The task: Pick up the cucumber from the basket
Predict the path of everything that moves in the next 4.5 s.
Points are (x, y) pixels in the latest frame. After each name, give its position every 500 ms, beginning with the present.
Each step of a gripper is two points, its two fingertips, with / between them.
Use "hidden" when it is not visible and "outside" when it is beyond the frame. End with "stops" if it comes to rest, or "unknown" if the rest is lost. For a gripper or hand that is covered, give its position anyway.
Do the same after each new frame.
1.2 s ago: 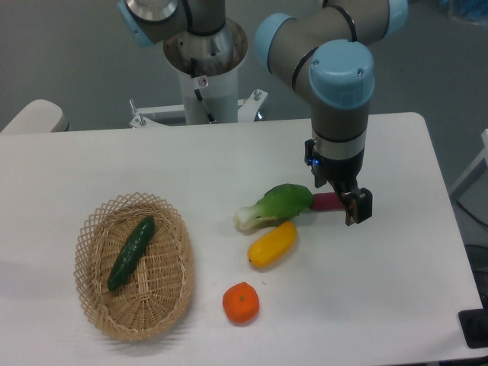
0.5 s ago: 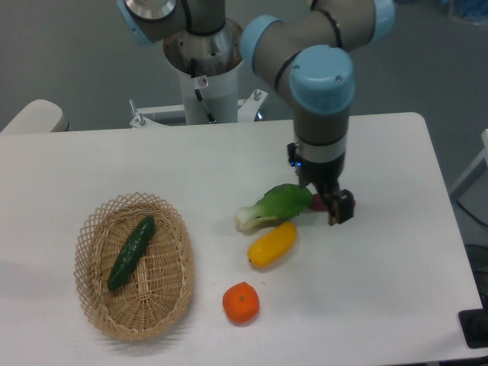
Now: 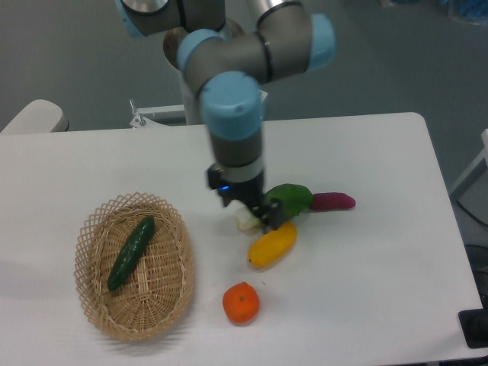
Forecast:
dark green cucumber: (131, 252) (131, 252) (131, 252) (131, 252) (131, 252) (130, 254) (125, 261) (163, 277) (242, 270) (290, 257)
gripper: (271, 229)/(234, 204) (197, 236)/(156, 221) (165, 243)/(127, 231) (152, 241)/(117, 227) (151, 245)/(116, 231) (146, 244)/(128, 237) (141, 248)/(129, 243) (172, 266)/(159, 259) (269, 262)/(256, 253) (320, 247)/(308, 236)

